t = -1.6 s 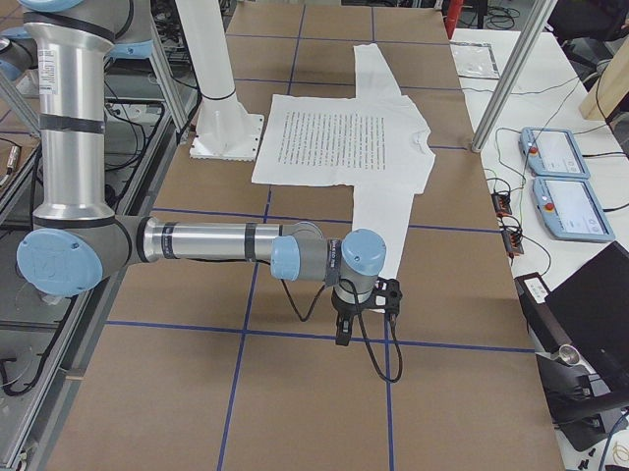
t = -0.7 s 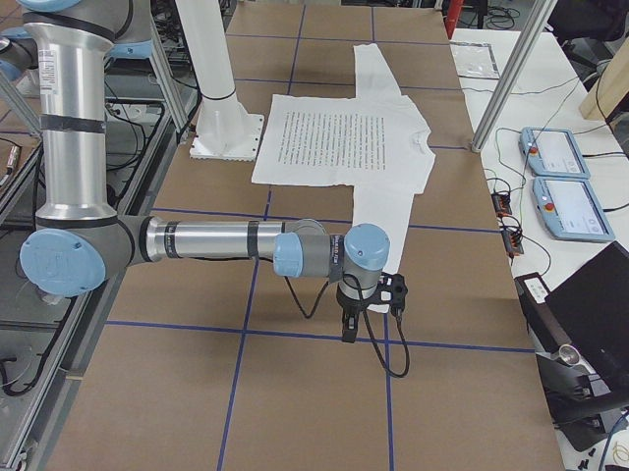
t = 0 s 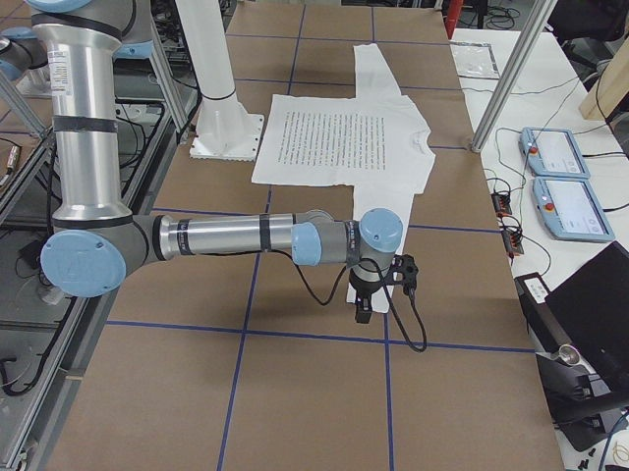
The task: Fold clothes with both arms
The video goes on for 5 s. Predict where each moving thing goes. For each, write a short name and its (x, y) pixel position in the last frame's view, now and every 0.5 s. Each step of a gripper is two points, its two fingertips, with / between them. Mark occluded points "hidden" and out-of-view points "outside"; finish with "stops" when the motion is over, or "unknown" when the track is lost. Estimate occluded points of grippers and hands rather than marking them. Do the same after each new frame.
robot's right gripper: (359, 284)/(360, 316) (366, 290)/(368, 320) (371, 283)/(375, 312) (373, 284)/(378, 312) (372, 288)/(378, 315) (372, 292)/(377, 319) (371, 294)/(376, 321) (369, 294)/(374, 321) (369, 300)/(372, 317) (372, 300)/(373, 309) (378, 291)/(378, 292)

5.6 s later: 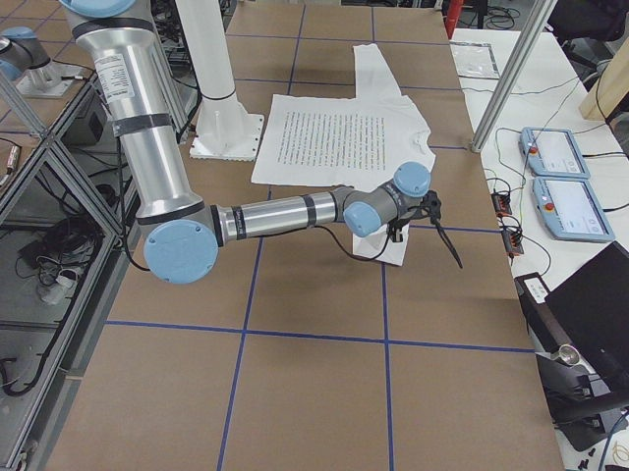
white long-sleeved shirt with printed text: (353, 151) (351, 144) (350, 141) (348, 139) stops
robot's left gripper: outside/(363, 0) outside/(363, 0) outside/(363, 0) outside/(363, 0) outside/(363, 0) outside/(363, 0) outside/(363, 1) (365, 9)/(363, 17) (359, 32)/(360, 39) (359, 40)/(360, 48) (361, 40)/(363, 48)
robot's right gripper: (389, 234)/(389, 235) (389, 151)/(389, 152) (386, 91)/(386, 91) (372, 65)/(372, 66) (371, 83)/(371, 84) (361, 93)/(361, 94) (363, 83)/(365, 97) (370, 96)/(370, 113) (373, 114)/(374, 130) (379, 139)/(382, 157) (378, 143)/(382, 161)

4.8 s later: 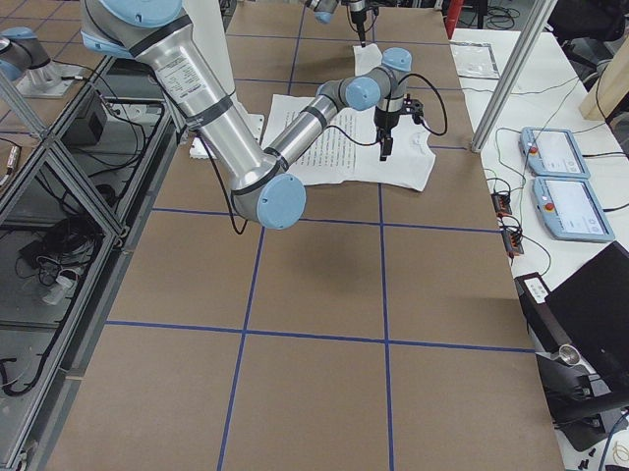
robot's left gripper: (360, 40)/(362, 48) (363, 41)/(365, 49) (364, 43)/(365, 51) (364, 45)/(365, 51) (363, 46)/(364, 50) (365, 48)/(365, 49) (369, 48)/(369, 48) (380, 53)/(380, 53) (386, 69)/(386, 69) (384, 75)/(384, 75) (375, 90)/(375, 90)
robot's right gripper: (378, 143)/(382, 161) (378, 143)/(382, 161) (378, 142)/(382, 160) (378, 141)/(382, 159) (378, 142)/(382, 159) (378, 142)/(382, 159) (374, 147)/(378, 165) (363, 162)/(366, 181) (362, 180)/(365, 200) (362, 189)/(364, 211) (362, 190)/(365, 211)

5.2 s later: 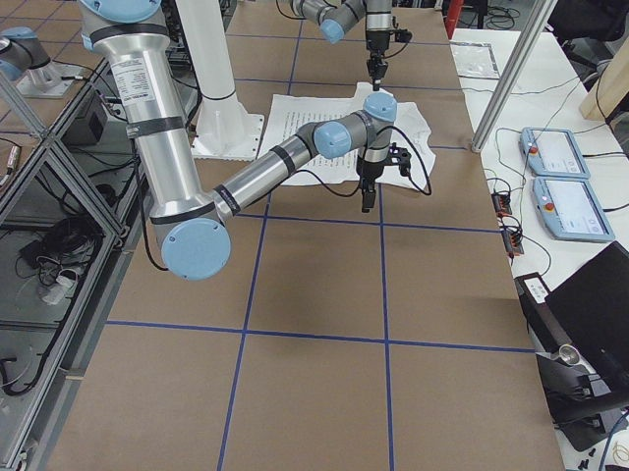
robot's left gripper: (376, 97)/(377, 97) (367, 119)/(367, 119) (350, 133)/(350, 133) (342, 139)/(343, 140) (342, 133)/(346, 138) (344, 112)/(347, 118) (332, 83)/(332, 90) (326, 73)/(326, 80) stops
robot's right gripper: (362, 189)/(365, 211) (363, 189)/(366, 211) (364, 192)/(366, 213) (364, 191)/(366, 213) (364, 188)/(366, 210) (352, 171)/(350, 192) (318, 164)/(314, 184) (283, 162)/(277, 181) (265, 165)/(259, 182) (260, 172)/(255, 188) (260, 173)/(255, 187)

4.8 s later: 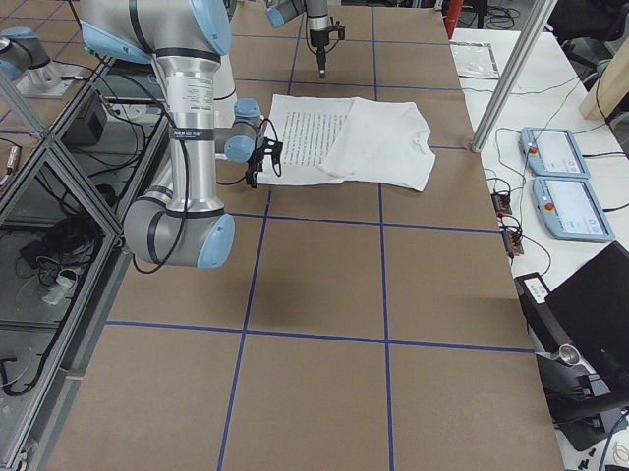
robot's left gripper: (323, 73)/(322, 79) (323, 73)/(322, 80) (322, 73)/(322, 80) (322, 73)/(322, 80) (322, 73)/(322, 80) (322, 73)/(321, 80) (316, 77)/(316, 85) (290, 87)/(292, 97) (276, 92)/(278, 101) stops
robot's right gripper: (260, 172)/(254, 188) (259, 173)/(254, 186) (257, 176)/(254, 185) (256, 175)/(253, 183) (256, 176)/(254, 183) (256, 179)/(255, 180) (260, 171)/(260, 172) (266, 162)/(265, 163) (269, 161)/(269, 162) stops

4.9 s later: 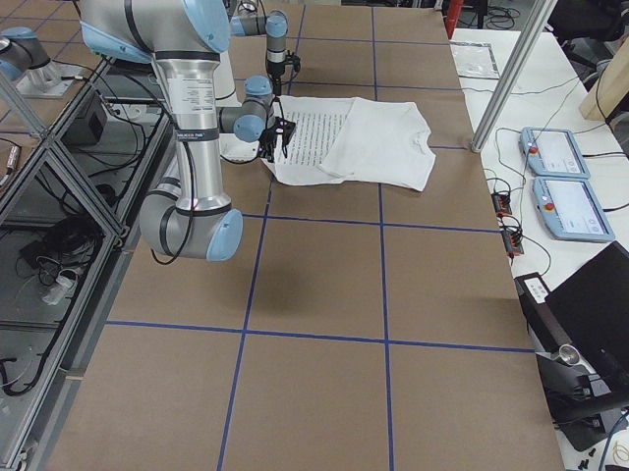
white long-sleeved shirt with printed text: (348, 141) (348, 141) (349, 141) (349, 140) (343, 138) (338, 135) (335, 134) (338, 134) (346, 134) (354, 134) (361, 134)
robot's left gripper: (275, 94)/(277, 102) (275, 96)/(276, 103) (275, 98)/(276, 102) (276, 97)/(276, 97) (272, 88)/(272, 88) (264, 76)/(264, 76) (252, 69)/(252, 70) (268, 63)/(268, 64) (305, 62)/(305, 62) (328, 64)/(329, 64) (356, 71)/(356, 71)
robot's right gripper: (271, 161)/(271, 162) (272, 162)/(272, 162) (274, 162)/(273, 162) (275, 160)/(274, 160) (272, 146)/(272, 146) (257, 133)/(257, 134) (243, 127)/(243, 128) (265, 127)/(264, 127) (314, 123)/(314, 124) (352, 130)/(352, 130) (378, 140)/(378, 141)

